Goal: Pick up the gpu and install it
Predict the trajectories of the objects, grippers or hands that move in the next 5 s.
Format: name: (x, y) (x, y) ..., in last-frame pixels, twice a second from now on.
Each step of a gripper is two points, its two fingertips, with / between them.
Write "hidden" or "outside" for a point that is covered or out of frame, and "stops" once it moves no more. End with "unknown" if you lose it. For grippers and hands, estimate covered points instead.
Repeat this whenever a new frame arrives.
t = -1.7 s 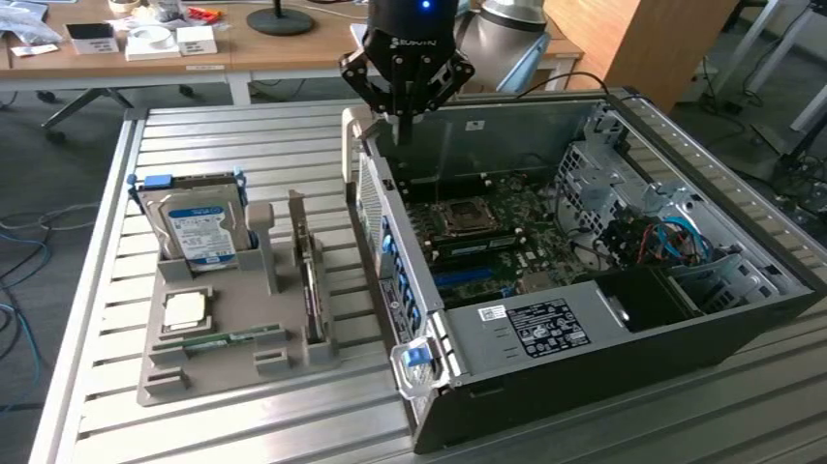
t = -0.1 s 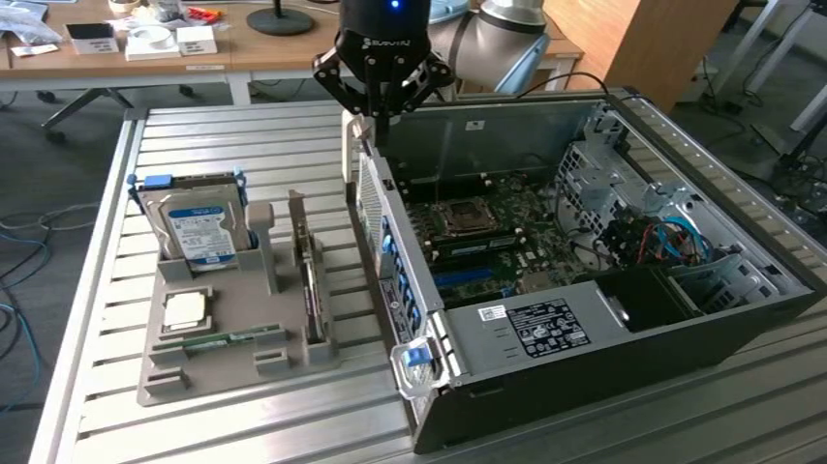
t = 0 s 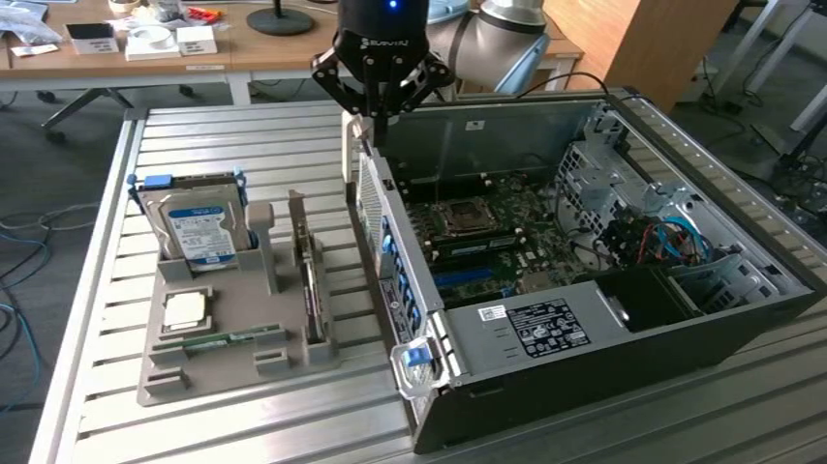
gripper: (378, 137)/(377, 137) (371, 138)/(371, 138) (365, 139)/(365, 139) (360, 139)/(359, 139) (354, 140)/(354, 140) (350, 140)/(349, 140) (345, 141)/(345, 141) (341, 141)/(341, 141) (337, 142)/(336, 142) (332, 142)/(331, 142) (327, 143)/(326, 143)

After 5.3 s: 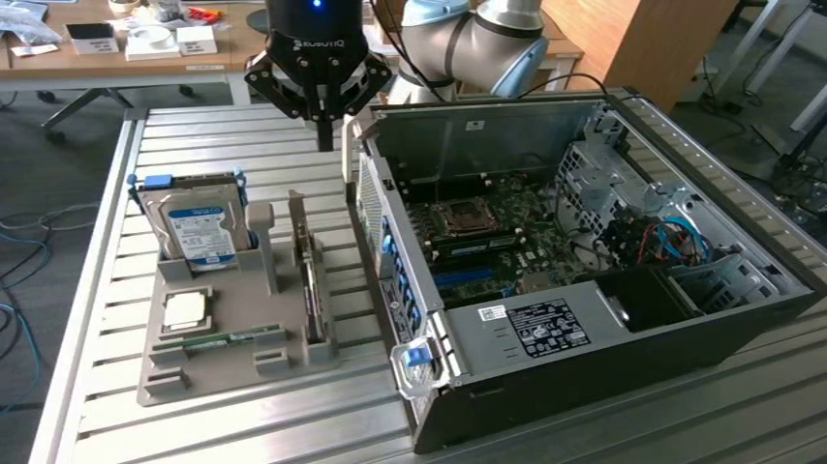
gripper: (324, 143)/(324, 143) (322, 143)/(322, 143) (322, 143)/(321, 143) (320, 144)/(320, 144) (315, 144)/(315, 144) (310, 145)/(309, 145) (306, 145)/(306, 145) (303, 146)/(302, 146) (298, 147)/(297, 147) stops

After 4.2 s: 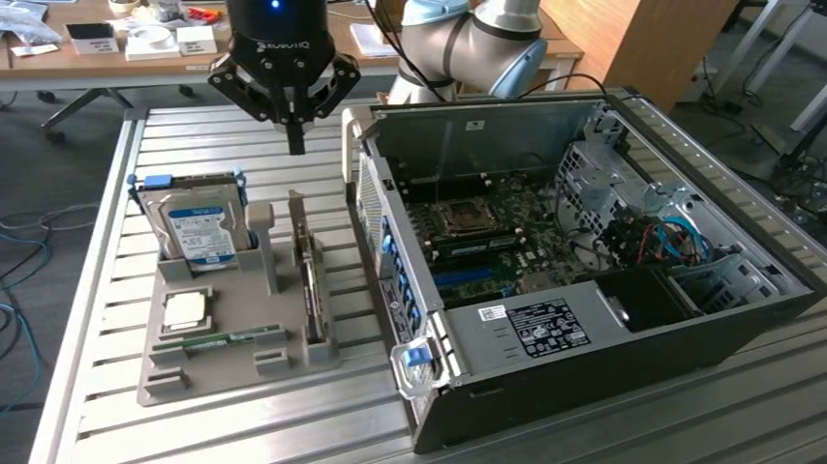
gripper: (296, 147)/(296, 147) (294, 147)/(293, 147) (294, 147)/(293, 147) (294, 148)/(293, 149) (293, 153)/(293, 153) (293, 159)/(293, 159) (293, 163)/(292, 164) (292, 168)/(291, 168) (290, 173)/(290, 173) stops

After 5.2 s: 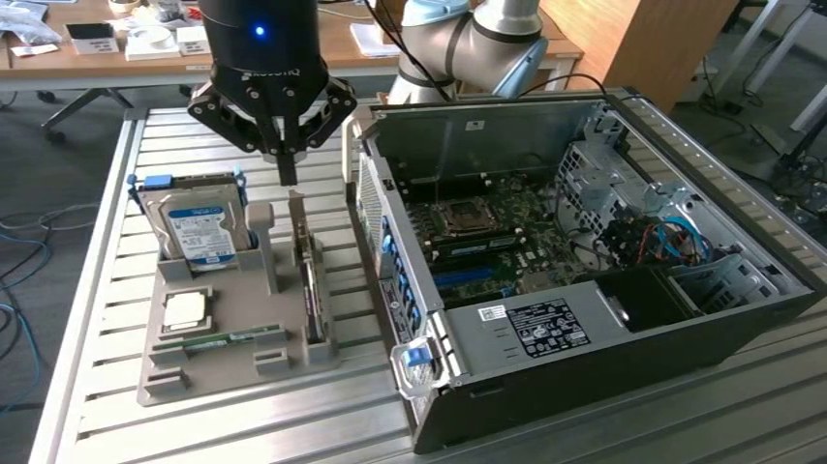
gripper: (288, 179)/(288, 179) (288, 179)/(288, 179) (288, 179)/(287, 179) (283, 180)/(282, 180) (282, 185)/(281, 185) (280, 189)/(280, 189) (280, 203)/(280, 203) (280, 203)/(280, 203) (280, 203)/(280, 203) (281, 203)/(279, 203) (291, 202)/(268, 204)

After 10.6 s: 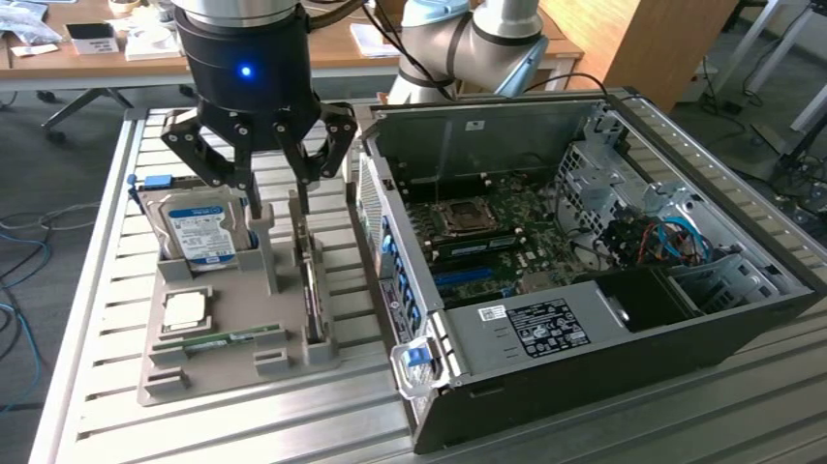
gripper: (302, 208)/(259, 212) (303, 211)/(260, 215) (303, 213)/(260, 217) (303, 213)/(261, 217) (303, 214)/(261, 218) (303, 216)/(261, 220) (304, 218)/(262, 222) (304, 221)/(263, 226) stops

